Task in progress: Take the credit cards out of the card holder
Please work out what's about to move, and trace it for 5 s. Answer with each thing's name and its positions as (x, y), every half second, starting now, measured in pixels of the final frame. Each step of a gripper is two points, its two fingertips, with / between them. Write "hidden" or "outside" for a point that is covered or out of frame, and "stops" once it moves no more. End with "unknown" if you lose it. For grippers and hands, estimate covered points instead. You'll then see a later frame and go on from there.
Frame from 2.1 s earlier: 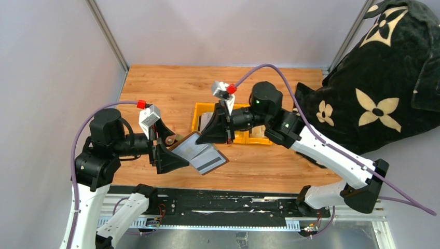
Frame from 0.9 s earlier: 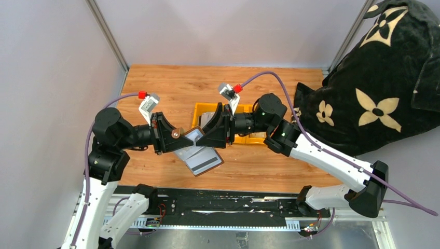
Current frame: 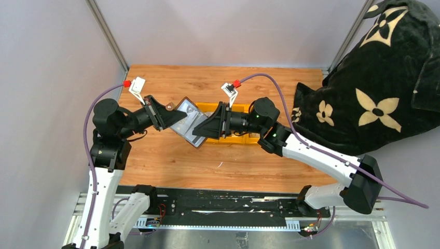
brown card holder with clear sleeves: (189, 122) (190, 122) (190, 123) (191, 123) (190, 120) (181, 113) (174, 118) (180, 128) (185, 136) (188, 143) (187, 151)
white printed credit card: (188, 121) (189, 121) (190, 122) (191, 123) (195, 123) (205, 121) (207, 118) (206, 123) (207, 122) (207, 122) hidden
white credit card with dark stripe: (195, 133) (196, 134) (197, 135) (198, 136) (197, 130) (189, 119) (181, 123) (187, 133) (191, 141) (194, 149) (193, 159)
robot's left gripper: (186, 113)/(186, 113) (186, 112)/(186, 112) (186, 114)/(186, 114) (186, 114)/(186, 114) (185, 113)/(185, 113) (173, 103)/(173, 103) (170, 112)/(170, 112) (175, 121)/(175, 121) (179, 128)/(179, 128) (183, 136)/(183, 136) (183, 143)/(183, 143)
robot's right gripper: (192, 132)/(194, 130) (187, 127)/(187, 126) (190, 128)/(190, 128) (193, 130)/(193, 130) (194, 129)/(194, 129) (215, 125)/(215, 125) (209, 121)/(209, 121) (205, 127)/(205, 127) (203, 112)/(214, 109) (212, 137)/(210, 117) (194, 162)/(190, 144)

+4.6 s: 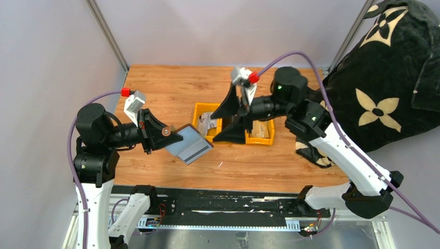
brown card holder with clear sleeves: (188, 144) (187, 152) (188, 145) (191, 140) (189, 143) (187, 144) (190, 131) (191, 126) (192, 128) (192, 137) (191, 136)
white credit card with dark stripe: (195, 150) (193, 160) (193, 155) (191, 153) (189, 154) (187, 155) (183, 139) (180, 134) (182, 135) (179, 141) (180, 137)
robot's left gripper: (183, 136)/(183, 136) (183, 143)/(183, 143) (183, 136)/(183, 152) (181, 137)/(183, 149) (182, 139)/(182, 139) (183, 144)/(183, 146) (181, 138)/(186, 154) (184, 134)/(185, 140) (184, 132)/(184, 132) (182, 140)/(183, 140) (181, 137)/(186, 150)
robot's right gripper: (212, 139)/(209, 118) (193, 161)/(189, 143) (189, 147)/(189, 147) (197, 135)/(197, 135) (194, 146)/(192, 137) (190, 144)/(190, 144) (196, 132)/(196, 132) (198, 124)/(198, 124) (195, 131)/(197, 123) (194, 131)/(194, 131) (198, 131)/(198, 131)

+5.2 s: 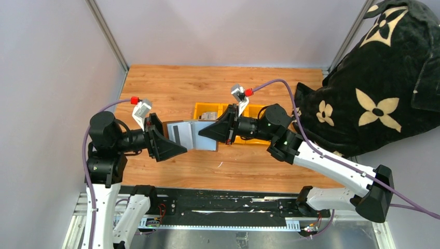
white credit card with dark stripe: (180, 136) (181, 137) (181, 133) (180, 132) (180, 136) (179, 140) (187, 143) stops
robot's left gripper: (185, 139)/(187, 148) (186, 139)/(186, 141) (184, 134)/(184, 135) (184, 134)/(184, 135) (185, 137)/(185, 138) (185, 140)/(186, 146) stops
robot's right gripper: (199, 131)/(199, 131) (201, 132)/(201, 132) (219, 110)/(224, 104) (193, 135)/(195, 128) (189, 138)/(191, 133) (186, 135)/(186, 134) (189, 133)/(189, 133) (194, 133)/(195, 130) (199, 140)/(199, 133) (196, 140)/(196, 136) (194, 136)/(194, 136)

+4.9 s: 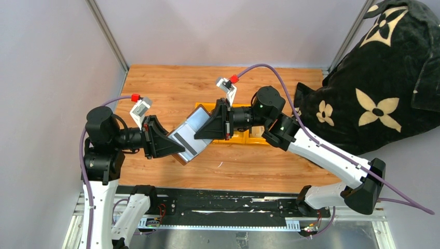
white credit card with dark stripe: (188, 142) (188, 142) (189, 142) (188, 142) (191, 142) (191, 141) (193, 139) (210, 126) (216, 119) (219, 113) hidden
robot's right gripper: (194, 136)/(194, 136) (197, 137)/(197, 137) (198, 137)/(197, 135) (197, 139)/(196, 136) (198, 137)/(198, 137) (199, 140)/(198, 136) (197, 138)/(197, 138) (217, 124)/(217, 124) (239, 101)/(239, 101) (210, 120)/(210, 120) (199, 115)/(207, 118)

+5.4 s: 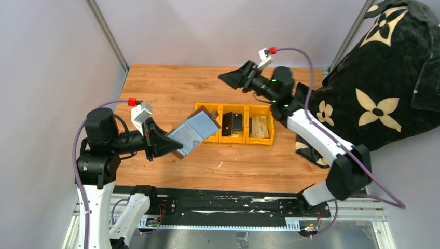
brown card holder with clear sleeves: (193, 132) (203, 133) (199, 146) (195, 151) (192, 152) (192, 149) (191, 151) (189, 153) (188, 153) (190, 148) (198, 134)
robot's left gripper: (183, 144)/(183, 144) (194, 141)/(194, 141) (190, 152)/(190, 152) (184, 157)/(184, 157) (181, 157)/(181, 158) (181, 156)/(182, 162) (180, 154)/(180, 157) (179, 147)/(182, 154) (182, 153)/(183, 154) (185, 149)/(186, 150) (192, 137)/(192, 137)
robot's right gripper: (218, 77)/(225, 79) (223, 105)/(223, 99) (215, 139)/(213, 121) (203, 155)/(200, 137) (197, 144)/(197, 144) (196, 142)/(196, 142) (196, 143)/(196, 143) (193, 149)/(193, 149) (200, 147)/(199, 140) (217, 140)/(216, 124) (222, 148)/(217, 132)

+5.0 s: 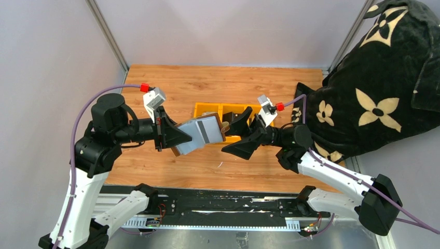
brown card holder with clear sleeves: (198, 133) (198, 134) (194, 146) (193, 166) (190, 165) (193, 153) (199, 151) (205, 165) (204, 167) (200, 147) (201, 134)
robot's left gripper: (192, 137)/(192, 137) (194, 138)/(194, 138) (184, 130)/(189, 152) (190, 142)/(193, 158) (193, 158)/(193, 159) (193, 144)/(193, 144) (192, 140)/(194, 152) (193, 156)/(194, 164) (193, 168)/(193, 169) (194, 156)/(194, 156) (194, 136)/(194, 136)
robot's right gripper: (222, 148)/(217, 132) (214, 131)/(213, 130) (209, 132)/(209, 132) (202, 161)/(202, 161) (197, 166)/(195, 159) (198, 147)/(198, 143) (192, 140)/(192, 140) (196, 161)/(196, 161) (195, 162)/(195, 162) (204, 145)/(207, 133) (201, 146)/(203, 139)

